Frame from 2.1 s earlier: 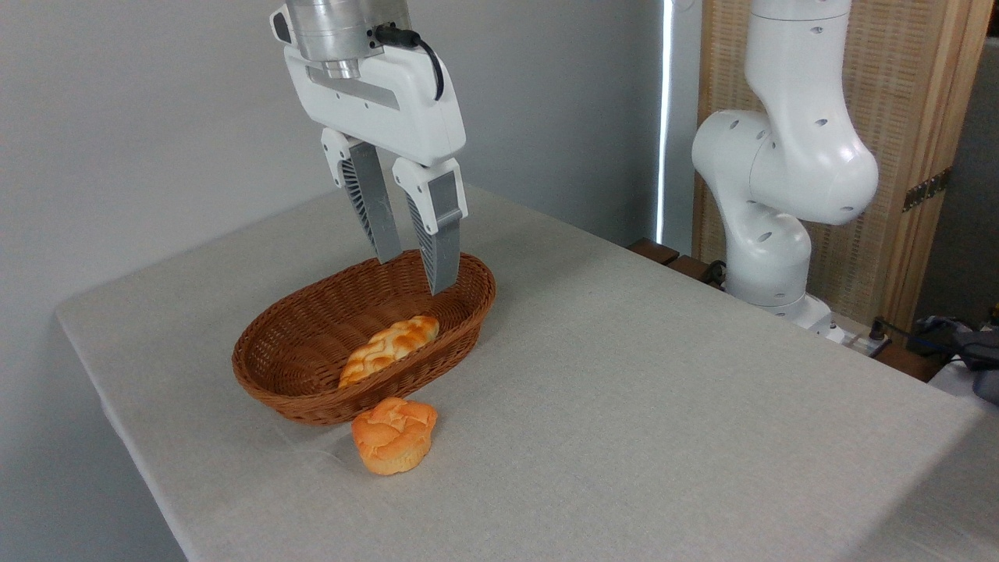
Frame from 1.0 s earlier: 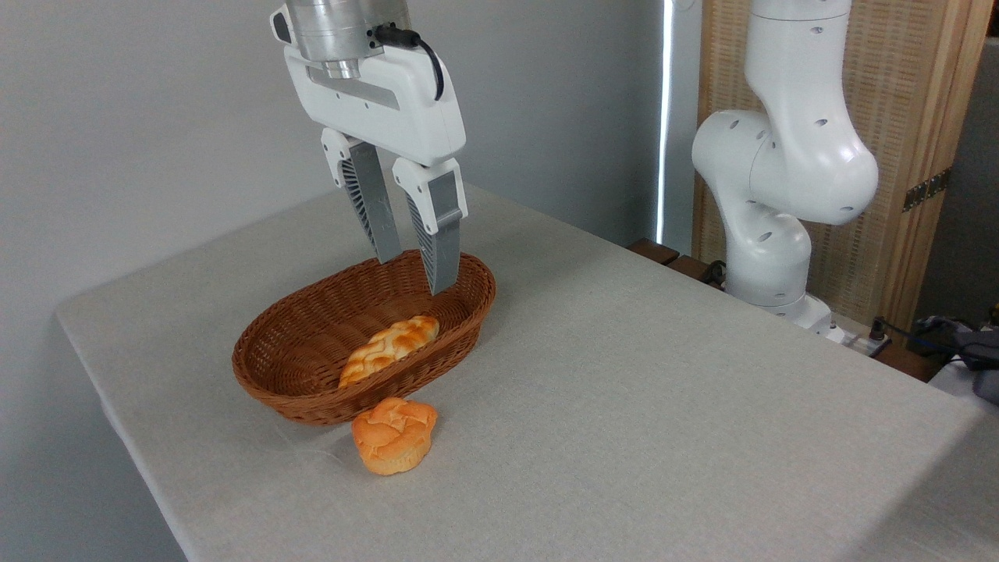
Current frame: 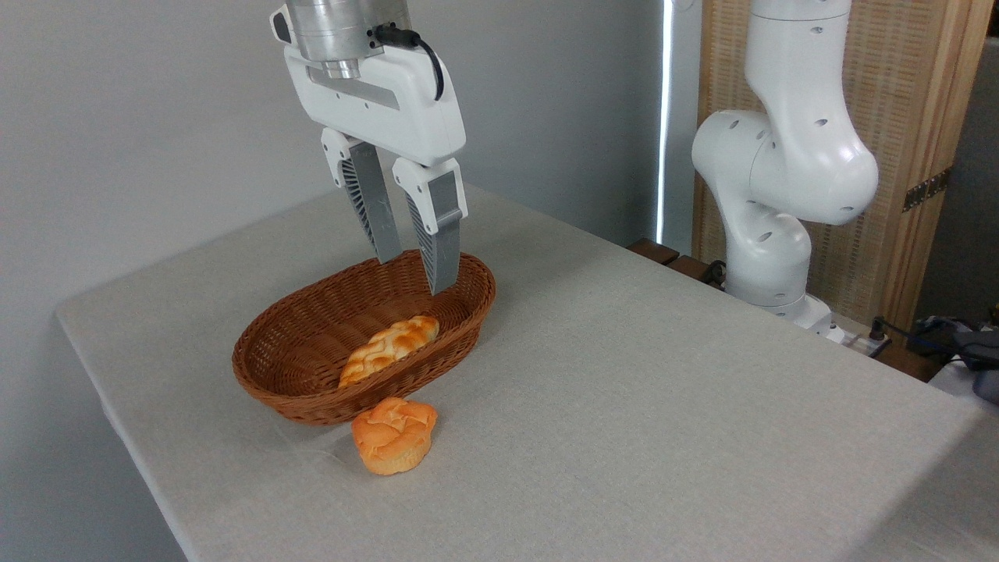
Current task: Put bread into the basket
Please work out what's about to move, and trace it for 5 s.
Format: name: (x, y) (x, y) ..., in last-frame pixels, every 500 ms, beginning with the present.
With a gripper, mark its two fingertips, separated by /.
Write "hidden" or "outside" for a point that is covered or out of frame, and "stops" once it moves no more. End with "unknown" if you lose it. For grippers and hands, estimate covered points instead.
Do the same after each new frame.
robot gripper: (390, 259)/(442, 292) (390, 259)/(442, 292) (359, 276)/(409, 309) (366, 307)/(411, 343) (367, 331)/(431, 354) (343, 356)/(425, 358) (325, 385)/(417, 368) (346, 424)/(431, 402) (350, 446)/(434, 425) stops

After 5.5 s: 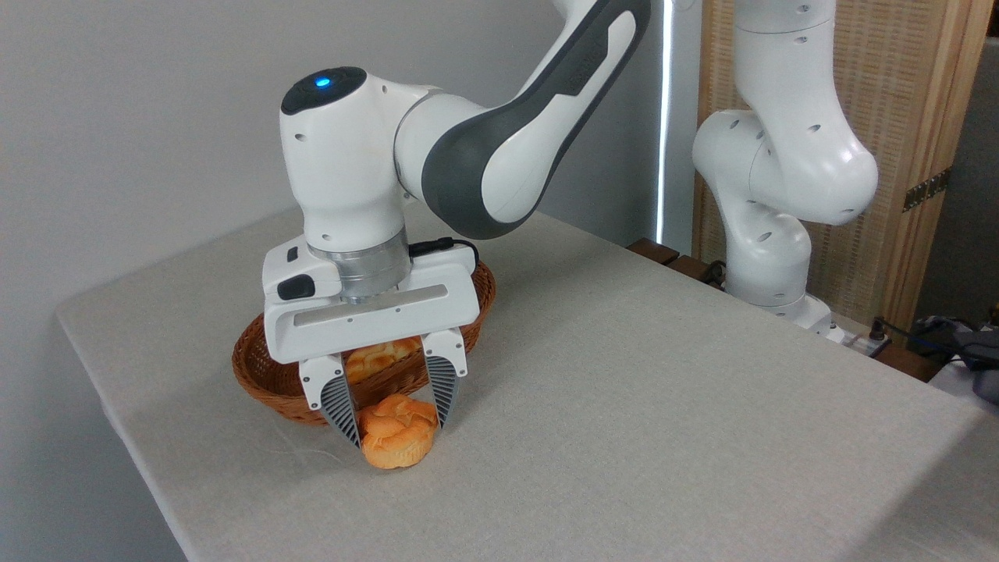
round orange bread bun: (398, 431) (398, 431) (397, 430) (394, 426) (386, 419) (359, 399) (354, 349) (380, 279) (409, 284) (418, 285) (410, 278)
robot gripper: (361, 448)/(440, 428) (366, 446)/(434, 429) (370, 443)/(425, 431) (365, 436)/(422, 427) (357, 427)/(415, 421) (329, 403)/(390, 400) (323, 349)/(379, 351) (350, 275)/(395, 282) (376, 280)/(419, 287) (381, 290)/(427, 293) (368, 293)/(428, 300)

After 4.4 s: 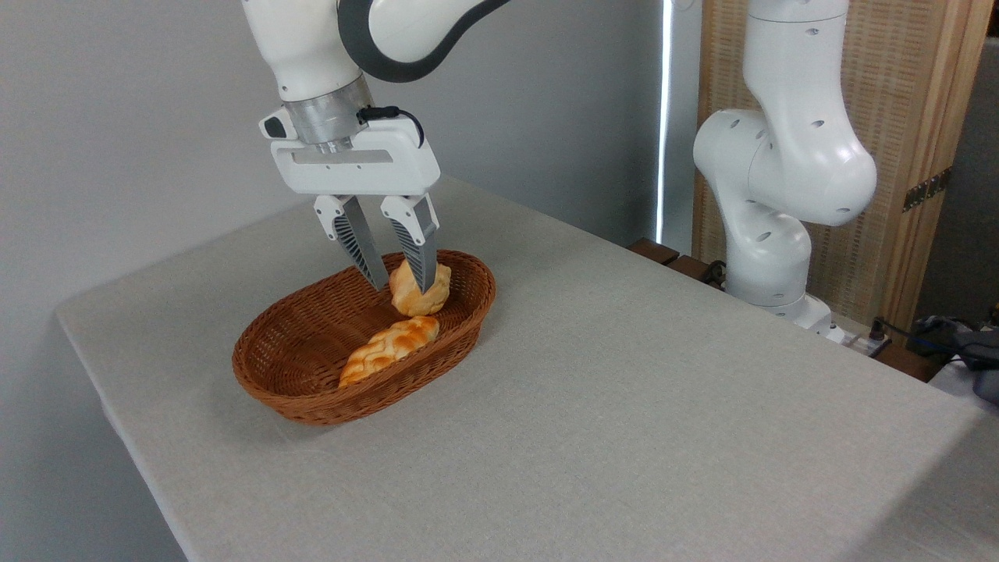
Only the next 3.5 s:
robot gripper: (382, 289)/(426, 292) (373, 293)/(432, 300) (358, 290)/(420, 302) (379, 280)/(434, 305) (395, 248)/(448, 279) (390, 242)/(445, 273) (377, 247)/(435, 279) (376, 247)/(432, 278)

